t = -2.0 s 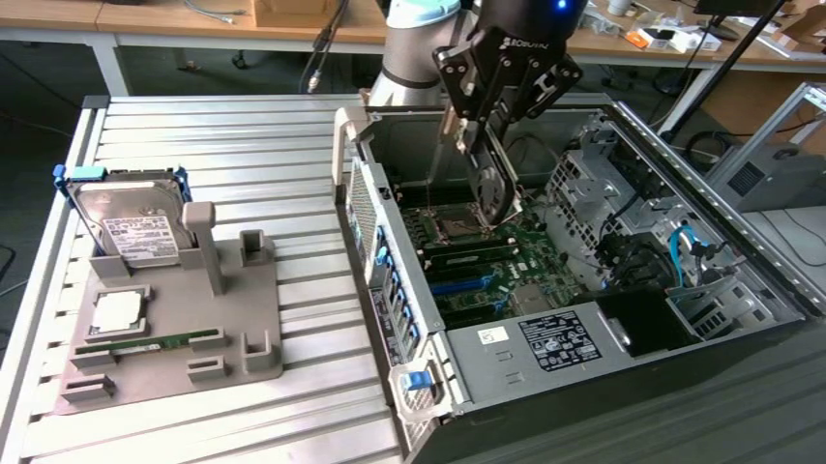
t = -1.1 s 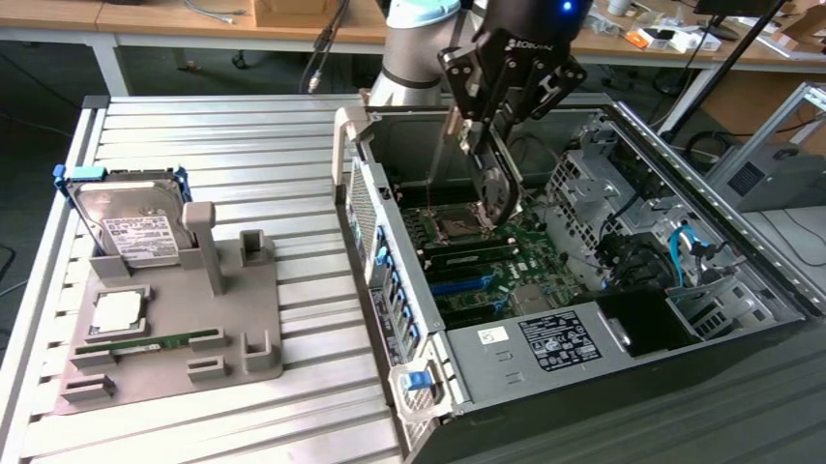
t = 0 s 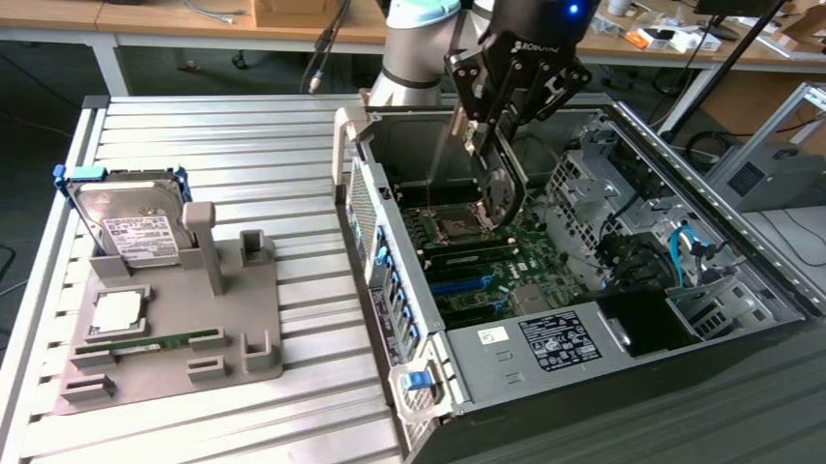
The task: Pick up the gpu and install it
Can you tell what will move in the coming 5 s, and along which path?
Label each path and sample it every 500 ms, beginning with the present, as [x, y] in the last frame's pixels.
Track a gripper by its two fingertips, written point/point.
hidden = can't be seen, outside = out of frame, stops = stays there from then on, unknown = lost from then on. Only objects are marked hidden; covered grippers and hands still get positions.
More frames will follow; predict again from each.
graphics card: [492, 160] [495, 161] [499, 162] [502, 162] [505, 163] [507, 164] [509, 164] [512, 165] [515, 165] stops
black two-finger gripper: [487, 159]/[497, 157] [490, 159]/[501, 158] [494, 160]/[504, 159] [497, 161]/[507, 160] [500, 162]/[510, 161] [502, 163]/[513, 162] [505, 164]/[516, 163] [508, 165]/[518, 164] [511, 165]/[521, 164] stops

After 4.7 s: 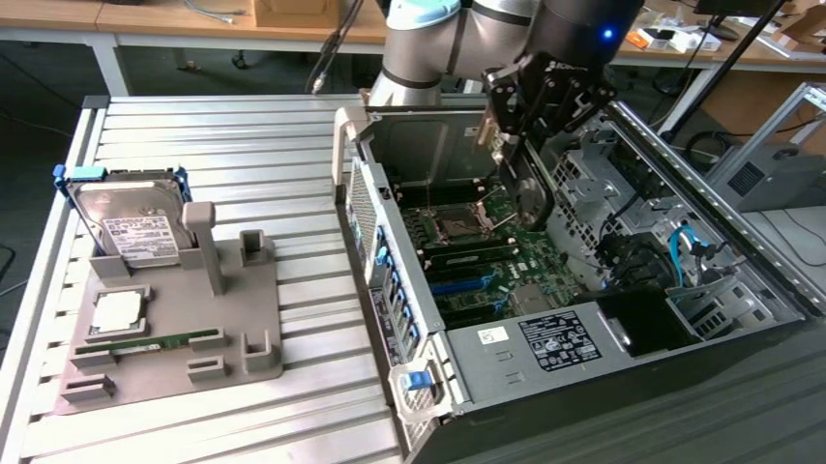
graphics card: [518, 166] [520, 167] [522, 168] [523, 168] [525, 169] [528, 170] [532, 170] [534, 170] [538, 171] [541, 171] [545, 172]
black two-finger gripper: [514, 166]/[524, 165] [516, 167]/[526, 166] [518, 168]/[528, 166] [519, 169]/[530, 166] [521, 169]/[532, 167] [524, 170]/[535, 168] [528, 171]/[538, 169] [530, 171]/[541, 169] [534, 172]/[544, 170] [537, 173]/[548, 170] [541, 173]/[551, 171]

